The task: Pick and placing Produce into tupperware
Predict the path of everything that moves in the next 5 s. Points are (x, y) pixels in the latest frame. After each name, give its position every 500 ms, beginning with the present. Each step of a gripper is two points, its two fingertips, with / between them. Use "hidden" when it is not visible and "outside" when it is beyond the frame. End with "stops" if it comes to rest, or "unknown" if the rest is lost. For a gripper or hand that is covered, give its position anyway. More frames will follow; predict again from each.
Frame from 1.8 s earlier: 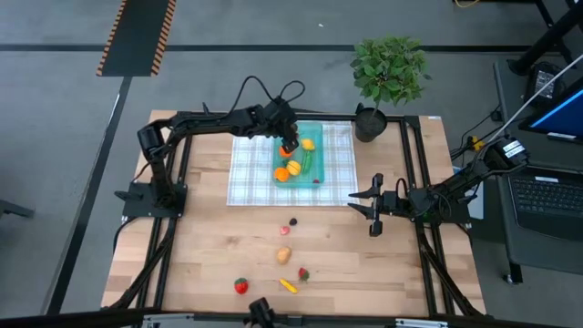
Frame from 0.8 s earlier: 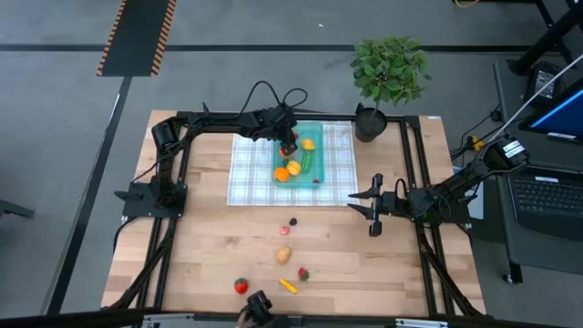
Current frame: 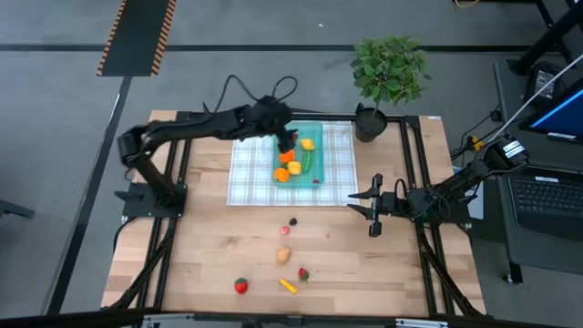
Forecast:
robot's left gripper: (290, 116)/(297, 130) (268, 155)/(272, 171) (260, 190)/(259, 207) (253, 200)/(251, 217) (252, 200)/(250, 217) (251, 204)/(249, 220) stops
robot's right gripper: (347, 205)/(348, 197) (347, 206)/(348, 198) (347, 205)/(348, 197) (331, 213)/(332, 205) (314, 220)/(314, 212) (293, 225)/(294, 216) (294, 227)/(295, 217) (293, 223)/(294, 213) stops

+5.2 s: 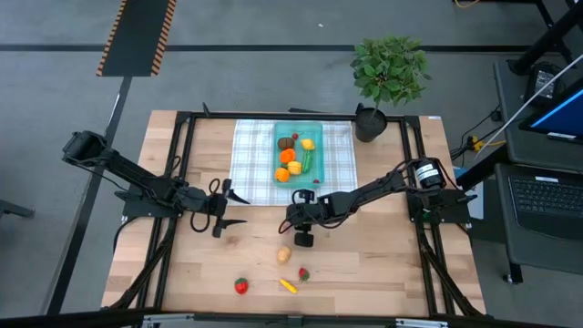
blackberry: hidden hidden hidden (295, 194) (298, 192) (303, 189) (309, 179) (316, 165) (312, 159) (304, 156) hidden
robot's right gripper: (292, 223)/(293, 217) (289, 216)/(290, 211) (288, 209)/(289, 204) (294, 200)/(295, 195) (300, 193)/(301, 188) (305, 191)/(305, 186) (305, 185)/(306, 180) (314, 165)/(317, 161) (312, 162)/(316, 158) (302, 151)/(305, 147) (304, 166)/(307, 162)

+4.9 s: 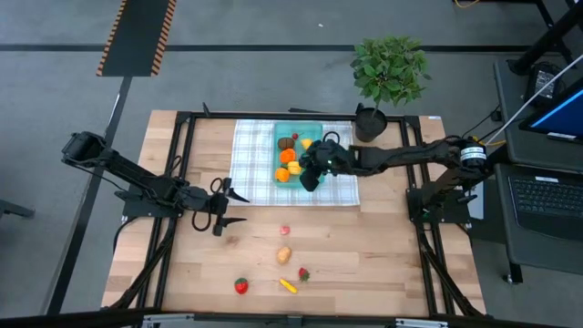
robot's left gripper: (250, 203)/(247, 219) (250, 203)/(247, 219) (250, 203)/(247, 219) (250, 203)/(247, 219) (250, 203)/(247, 219) (250, 205)/(246, 221) (250, 208)/(246, 224) (250, 208)/(246, 224) (247, 214)/(243, 230) (244, 223)/(239, 239) (235, 241)/(228, 258)
robot's right gripper: (301, 164)/(303, 161) (308, 168)/(311, 166) (304, 177)/(308, 174) (302, 179)/(305, 175) (299, 181)/(306, 172) (300, 178)/(307, 167) (295, 212)/(300, 198) (299, 211)/(304, 199) (301, 211)/(306, 198) (301, 213)/(305, 201) (302, 222)/(306, 209)

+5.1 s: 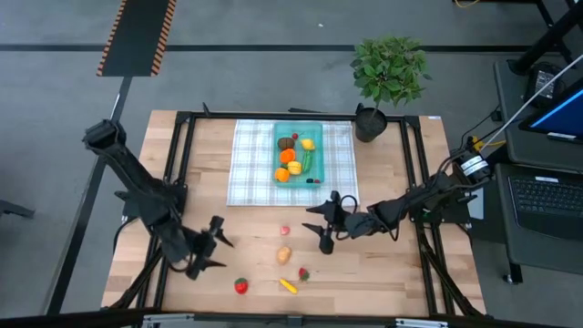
robot's left gripper: (235, 247)/(227, 264) (247, 265)/(237, 280) (249, 269)/(240, 284) (247, 274)/(235, 285) (246, 275)/(232, 282) (246, 276)/(232, 282) (248, 279)/(234, 284) (249, 283)/(235, 286) (249, 286)/(234, 289) (244, 291)/(229, 294) (240, 292)/(226, 295)

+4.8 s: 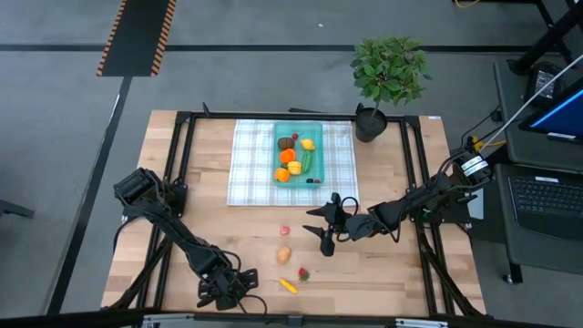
red tomato: hidden hidden hidden hidden (253, 250) (253, 237) (252, 226) (256, 204) (258, 192) (262, 179) (281, 167)
robot's left gripper: (241, 293)/(226, 295) (238, 290)/(226, 293) (242, 283)/(232, 288) (254, 271)/(245, 279) (262, 246)/(256, 257) (263, 234)/(259, 246) (261, 223)/(258, 236) (264, 197)/(265, 209) (265, 185)/(267, 196) (270, 173)/(271, 184) (292, 160)/(293, 170)
robot's right gripper: (303, 227)/(307, 214) (303, 227)/(307, 214) (303, 227)/(307, 214) (303, 227)/(307, 214) (305, 231)/(308, 217) (305, 230)/(308, 215) (305, 229)/(308, 215) (305, 218)/(311, 205) (305, 214)/(311, 201) (309, 200)/(317, 189) (310, 188)/(319, 178)

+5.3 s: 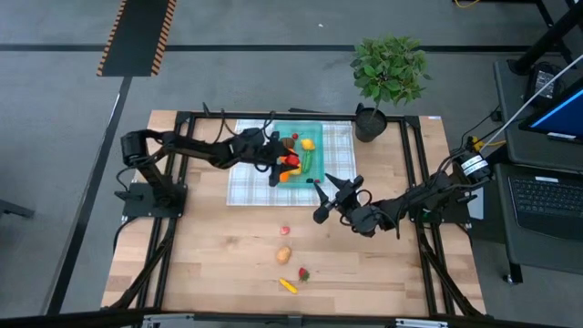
red tomato: (291, 159) (291, 164) (294, 169) (296, 173) (300, 179) stops
robot's left gripper: (299, 158)/(299, 167) (298, 162)/(297, 172) (300, 166)/(298, 175) (300, 169)/(298, 180) (300, 163)/(299, 174) (287, 165)/(285, 179) (261, 189)/(258, 204) (250, 206)/(247, 221) (246, 214)/(243, 229) (245, 219)/(240, 234) (244, 219)/(240, 234)
robot's right gripper: (315, 183)/(325, 174) (313, 184)/(323, 175) (310, 188)/(320, 178) (310, 188)/(320, 178) (310, 189)/(320, 179) (313, 190)/(322, 178) (305, 227)/(307, 212) (306, 237)/(308, 223) (306, 264)/(309, 255) (304, 279)/(313, 267) (297, 278)/(307, 267)

